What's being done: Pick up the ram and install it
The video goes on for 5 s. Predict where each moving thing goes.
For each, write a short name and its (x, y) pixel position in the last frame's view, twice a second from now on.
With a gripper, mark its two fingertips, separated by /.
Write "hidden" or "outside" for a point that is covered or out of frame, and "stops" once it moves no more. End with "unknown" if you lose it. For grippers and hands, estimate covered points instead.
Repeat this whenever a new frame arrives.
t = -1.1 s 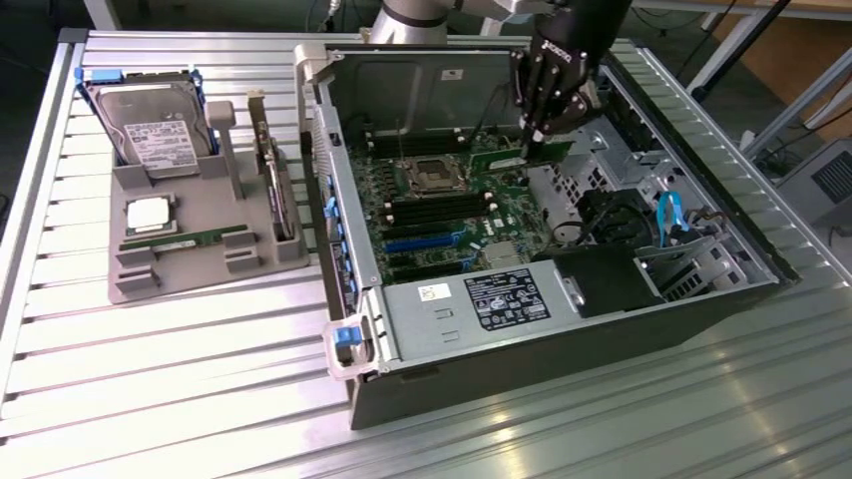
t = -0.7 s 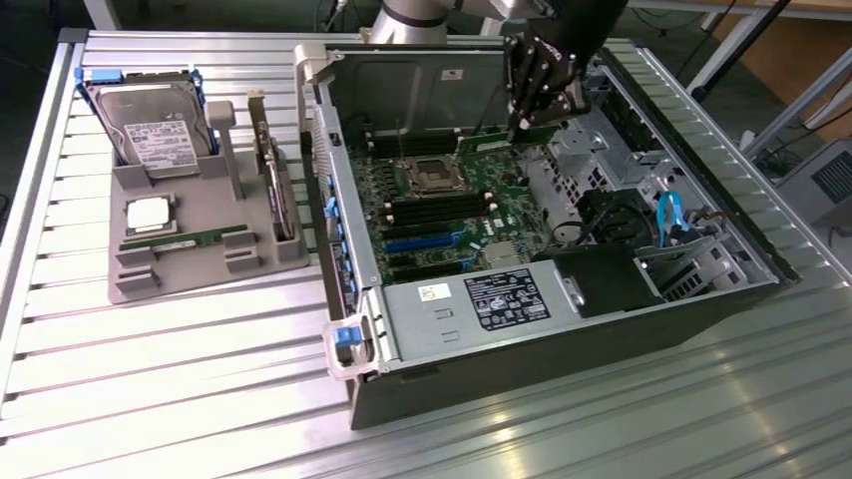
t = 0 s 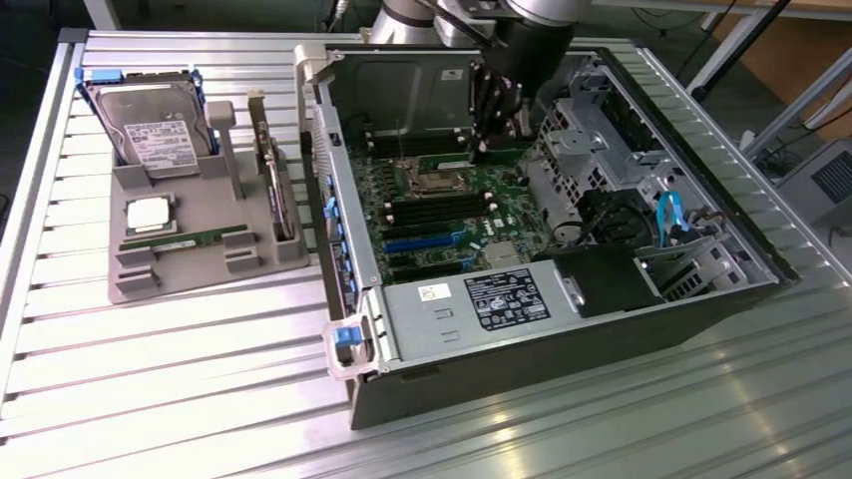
green RAM stick: (469, 161) (459, 178) (453, 190) (449, 195) (445, 200) (443, 205) stops
robot gripper: (474, 158)/(473, 153) (465, 175)/(463, 170) (458, 187)/(457, 182) (455, 192)/(454, 187) (452, 198)/(451, 192) (450, 203)/(449, 197) (450, 204)/(449, 198) (450, 204)/(449, 199) (450, 205)/(449, 199) (452, 202)/(450, 195) (455, 199)/(451, 187)

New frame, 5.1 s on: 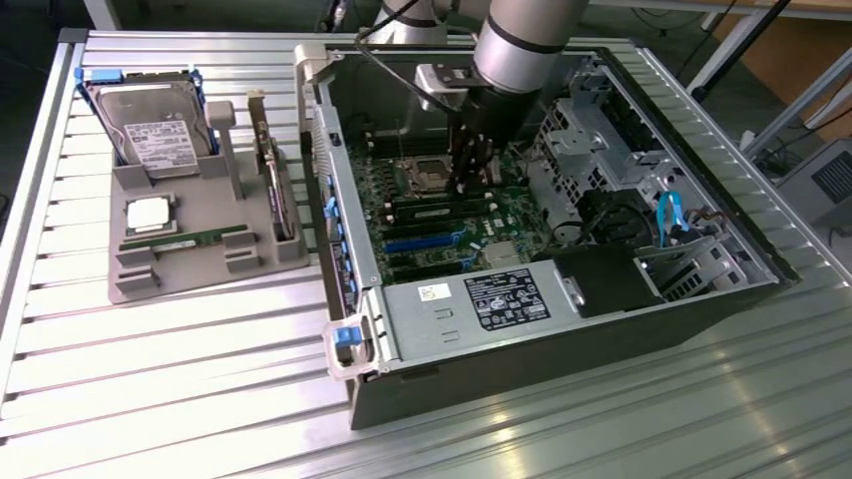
robot gripper: (455, 198)/(451, 185) (473, 195)/(469, 184) (490, 191)/(487, 183) (507, 188)/(505, 182) (486, 192)/(484, 186) (465, 195)/(463, 190) (444, 199)/(443, 194) (422, 203)/(422, 198) (433, 201)/(432, 195) (463, 194)/(462, 188) (494, 186)/(492, 181)

